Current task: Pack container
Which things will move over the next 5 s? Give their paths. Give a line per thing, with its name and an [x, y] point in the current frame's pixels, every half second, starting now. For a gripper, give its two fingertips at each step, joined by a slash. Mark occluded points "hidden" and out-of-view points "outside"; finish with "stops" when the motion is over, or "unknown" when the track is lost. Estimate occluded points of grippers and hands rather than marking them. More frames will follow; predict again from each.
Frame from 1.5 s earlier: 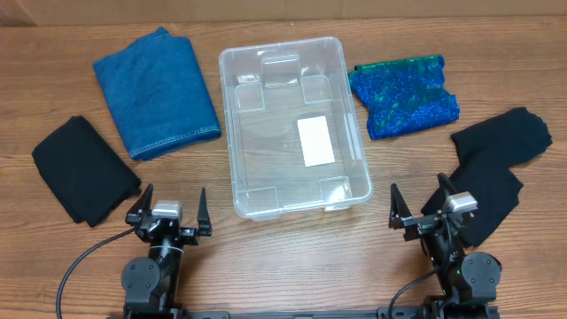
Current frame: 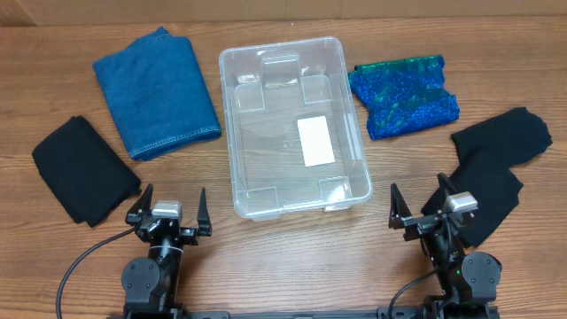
blue-green sequin cloth: [404, 97] [404, 97] [404, 97] [404, 97] [404, 97] [400, 97] [408, 40] [311, 92] [281, 115] [287, 116] [287, 116]
robot's left gripper: [153, 186]/[202, 189] [153, 187]/[199, 186] [142, 164]/[194, 160] [143, 153]/[196, 150] [143, 151]/[196, 148] stops
robot's right gripper: [395, 185]/[441, 174] [393, 183]/[435, 178] [403, 129]/[446, 135] [405, 103]/[443, 120] [407, 110]/[433, 138] [415, 115]/[416, 117] [417, 33]/[420, 33] [286, 106]/[287, 105] [380, 53]/[439, 49] [502, 189]/[524, 230] [477, 204]/[477, 205]

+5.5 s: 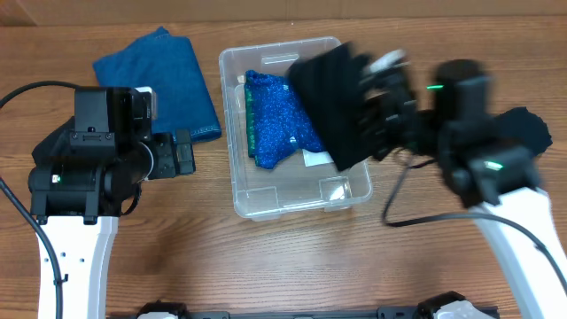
folded black cloth: [335, 105] [298, 156] [298, 159] [294, 162] stops
narrow folded black cloth: [501, 141] [501, 141] [501, 141] [501, 141] [499, 140] [466, 142] [352, 165] [284, 180] stops
folded black cloth: [86, 170] [86, 170] [86, 170] [86, 170] [86, 170] [86, 170] [86, 170] [86, 170] [86, 170] [87, 170] [146, 152]
robot's left gripper: [138, 152]/[191, 145] [127, 164]/[179, 145] [126, 165]/[178, 145] [126, 165]/[178, 145] [126, 165]/[177, 145] [126, 165]/[178, 145] [124, 169]/[176, 149] [123, 170]/[175, 150] [23, 208]/[54, 160] [63, 212]/[82, 177] [73, 133]/[73, 132]
robot's right gripper: [361, 103]/[362, 102] [307, 172]/[309, 166] [402, 123]/[421, 124] [373, 156]/[406, 156] [501, 140]/[521, 175] [498, 130]/[498, 131] [301, 144]/[301, 143] [290, 144]/[306, 102] [417, 102]/[469, 108] [411, 109]/[461, 115] [410, 112]/[461, 117]

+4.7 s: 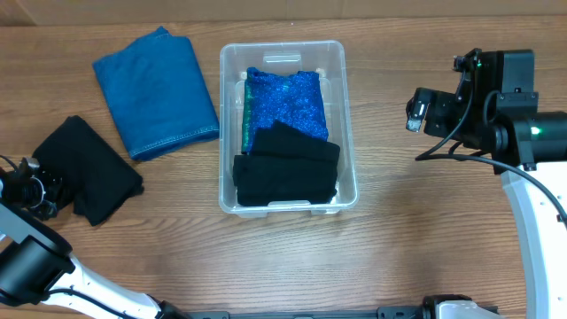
folded black cloth: [89, 169] [197, 138] [298, 109] [296, 116] [294, 121] [292, 122] [292, 122] [292, 122] [292, 122] hidden hidden
folded blue jeans: [157, 94] [157, 94] [157, 94] [157, 94] [157, 94] [157, 94] [160, 94] [144, 86] [156, 87] [229, 107] [283, 121]
robot's left gripper: [81, 189]/[81, 188] [180, 105]/[181, 105] [298, 113]/[300, 113] [245, 67]/[281, 70] [297, 145]/[297, 145] [93, 76]/[139, 53] [114, 120]/[134, 93] [140, 103]/[141, 102] [233, 78]/[236, 79] [310, 95]/[312, 96] [191, 72]/[235, 69]
robot's right gripper: [411, 110]/[461, 116] [410, 112]/[461, 118] [410, 114]/[461, 119] [410, 114]/[461, 119] [410, 114]/[461, 119] [410, 114]/[461, 119] [406, 119]/[455, 123] [406, 121]/[456, 126] stops

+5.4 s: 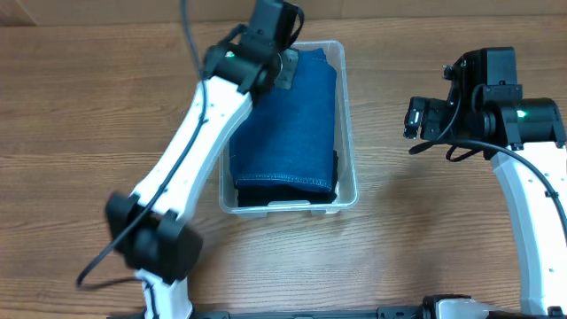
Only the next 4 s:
robot's left gripper: [274, 58]/[274, 58] [254, 104]/[262, 108] [111, 66]/[167, 49] [83, 147]/[143, 125] [109, 236]/[162, 215] [109, 237]/[162, 216] [109, 237]/[162, 216] [109, 237]/[162, 216] [132, 198]/[178, 187]
robot's right gripper: [409, 123]/[459, 128] [409, 121]/[459, 125] [404, 63]/[456, 59] [432, 159]/[490, 159] [422, 213]/[474, 217] [415, 198]/[467, 193] [399, 184]/[446, 178] stops

